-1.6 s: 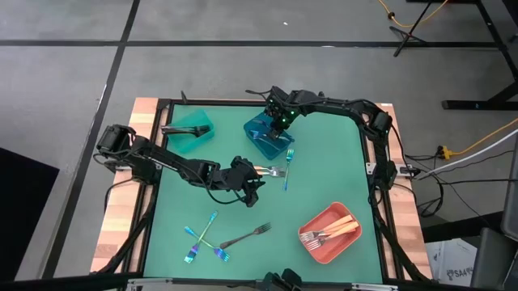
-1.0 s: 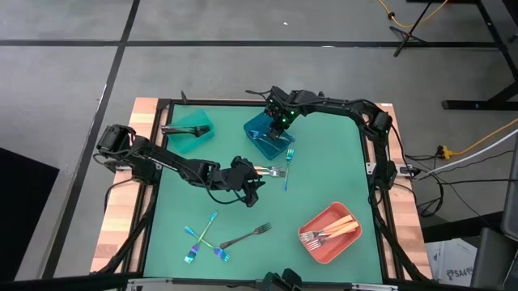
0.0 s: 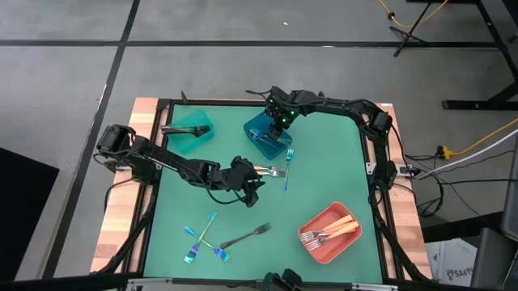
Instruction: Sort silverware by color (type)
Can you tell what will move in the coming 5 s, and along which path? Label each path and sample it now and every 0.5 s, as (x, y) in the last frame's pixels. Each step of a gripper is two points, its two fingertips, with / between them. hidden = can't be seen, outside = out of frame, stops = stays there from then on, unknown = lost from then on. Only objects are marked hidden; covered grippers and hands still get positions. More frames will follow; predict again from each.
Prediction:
robot's left gripper: (263, 177)/(265, 182) (263, 177)/(265, 182) (261, 182)/(263, 187) (260, 184)/(262, 189) (256, 203)/(258, 208) (252, 218)/(253, 224) (256, 231)/(257, 237) (253, 230)/(253, 236) (247, 230)/(248, 236) (246, 229)/(247, 233) (246, 230)/(246, 230)
robot's right gripper: (271, 135)/(274, 130) (271, 133)/(274, 128) (286, 127)/(289, 121) (299, 144)/(301, 135) (309, 159)/(311, 149) (310, 164)/(311, 155) stops

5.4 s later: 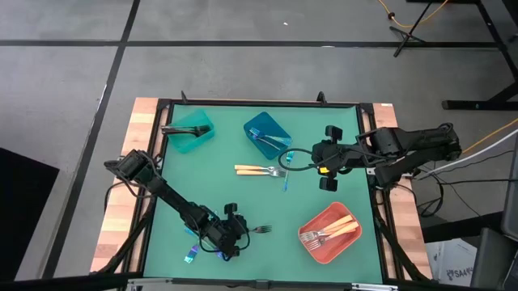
black fork: (245, 232) (252, 226) (258, 214) (249, 197) (225, 170) (211, 146) (198, 126) (189, 126) (186, 127) stops
robot's left gripper: (248, 230)/(248, 230) (256, 225)/(256, 226) (262, 213)/(262, 214) (255, 197)/(255, 198) (237, 170)/(237, 170) (218, 143)/(219, 143) (206, 126)/(206, 126) (193, 121)/(193, 121) (187, 121)/(187, 121) stops
robot's right gripper: (310, 164)/(311, 155) (316, 160)/(318, 150) (321, 164)/(324, 156) (314, 171)/(317, 164) stops

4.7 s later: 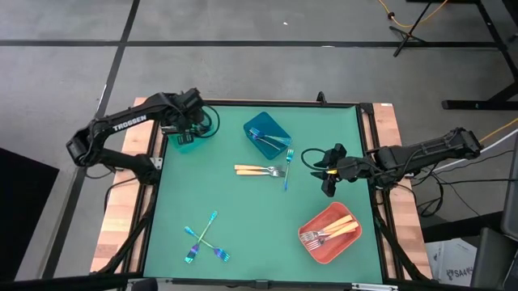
robot's left gripper: (188, 123)/(188, 124) (188, 126)/(188, 126) (187, 128)/(187, 129) (185, 128)/(185, 128) (186, 126)/(186, 128) (187, 125)/(188, 128) (187, 124)/(188, 127) (196, 128)/(196, 131) (205, 140)/(205, 143) (219, 152)/(220, 155) (235, 167)/(236, 170)

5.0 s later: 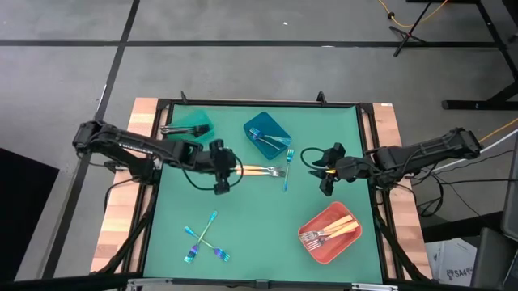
robot's left gripper: (235, 167)/(236, 170) (239, 186)/(239, 189) (236, 193)/(236, 197) (236, 194)/(236, 198) (236, 193)/(236, 196) (236, 192)/(236, 195) (236, 191)/(236, 195) (236, 191)/(236, 194) (236, 187)/(237, 190) stops
robot's right gripper: (310, 172)/(313, 164) (297, 176)/(300, 168) (287, 171)/(291, 165) (287, 168)/(292, 163) (286, 165)/(292, 162) (287, 166)/(293, 163) (287, 168)/(293, 165) (291, 171)/(296, 167) (292, 172)/(298, 168) stops

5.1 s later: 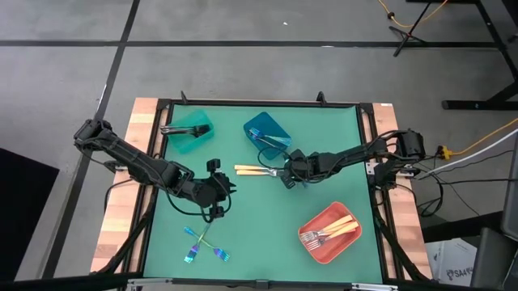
iridescent fork: (295, 169) (303, 172) (311, 175) (297, 159) (281, 141) (271, 137) stops
robot's left gripper: (236, 186)/(237, 190) (236, 186)/(237, 190) (236, 185)/(237, 189) (236, 185)/(237, 189) (236, 185)/(237, 189) (236, 185)/(236, 189) (236, 185)/(236, 189) (236, 185)/(236, 189) (236, 185)/(236, 189) (232, 202)/(232, 205) (220, 219)/(221, 221)
robot's right gripper: (295, 170)/(296, 169) (301, 171)/(301, 171) (308, 175)/(308, 175) (293, 157)/(293, 157) (275, 137)/(275, 137) (269, 139)/(269, 139) (268, 134)/(268, 133) (267, 134)/(267, 134) (267, 138)/(268, 135) (266, 136)/(268, 133) (272, 134)/(274, 130)

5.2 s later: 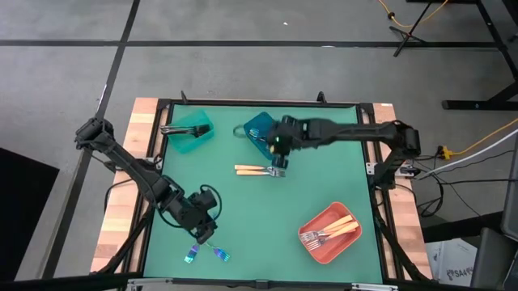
iridescent fork: (201, 238) (201, 238) (201, 238) (201, 238) (201, 237) (203, 235) (218, 230) (237, 214) (255, 189) (260, 176) (262, 167)
robot's left gripper: (216, 224)/(217, 226) (206, 235)/(208, 237) (203, 234)/(207, 240) (202, 234)/(206, 239) (203, 233)/(205, 235) (205, 232)/(205, 233) (219, 229)/(219, 230) (241, 215)/(241, 216) (251, 189)/(251, 189) (258, 174)/(258, 174) (268, 165)/(268, 165)
robot's right gripper: (273, 145)/(275, 140) (268, 179)/(268, 174) (265, 192)/(265, 187) (264, 192)/(264, 187) (264, 192)/(264, 187) (269, 192)/(268, 187) (284, 186)/(284, 181) (287, 195)/(285, 189) (283, 177)/(282, 172) (281, 173)/(281, 169) (278, 174)/(279, 170)

